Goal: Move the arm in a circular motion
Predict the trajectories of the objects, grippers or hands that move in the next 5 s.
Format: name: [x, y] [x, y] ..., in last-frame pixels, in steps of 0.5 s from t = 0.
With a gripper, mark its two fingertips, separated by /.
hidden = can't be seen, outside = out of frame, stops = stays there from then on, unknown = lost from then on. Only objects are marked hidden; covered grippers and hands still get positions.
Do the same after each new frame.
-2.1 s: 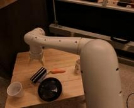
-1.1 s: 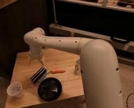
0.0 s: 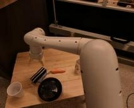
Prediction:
robot's right gripper: [42, 66]/[29, 64] [43, 65]/[30, 64] [53, 59]/[41, 57] [69, 59]/[57, 56] [73, 68]/[60, 64] [60, 73]/[46, 70] [45, 66]/[30, 66] [44, 57]/[31, 56] [54, 55]/[42, 53] [67, 61]/[55, 57] [77, 72]/[65, 66]

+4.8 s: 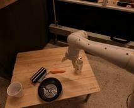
robot's right gripper: [74, 67]/[62, 62] [77, 76]/[65, 70] [65, 74]/[51, 71] [48, 67]/[33, 67] [43, 56]/[30, 56] [52, 51]/[40, 50] [64, 57]/[52, 54] [65, 70]/[52, 67] [52, 72]/[38, 70] [42, 65]/[28, 65] [49, 59]/[36, 58]

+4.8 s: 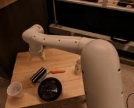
robot's right gripper: [45, 61]/[31, 60] [57, 60]/[44, 57] [70, 66]/[59, 61] [76, 75]/[64, 70] [66, 76]/[52, 73] [49, 69]/[35, 68] [45, 58]/[31, 57] [51, 57]/[39, 55] [64, 63]/[53, 58] [76, 72]/[64, 67] [74, 76]/[61, 71]

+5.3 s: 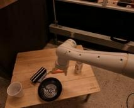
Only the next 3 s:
small white bottle: [79, 66] [79, 66] [79, 66] [79, 66] [81, 67] [83, 69] [85, 70]
robot's right gripper: [65, 74]/[52, 72] [46, 71]/[32, 71] [39, 64]/[25, 64] [47, 58]/[34, 57] [62, 57]/[51, 54] [78, 58]/[67, 54] [86, 65]/[74, 60]

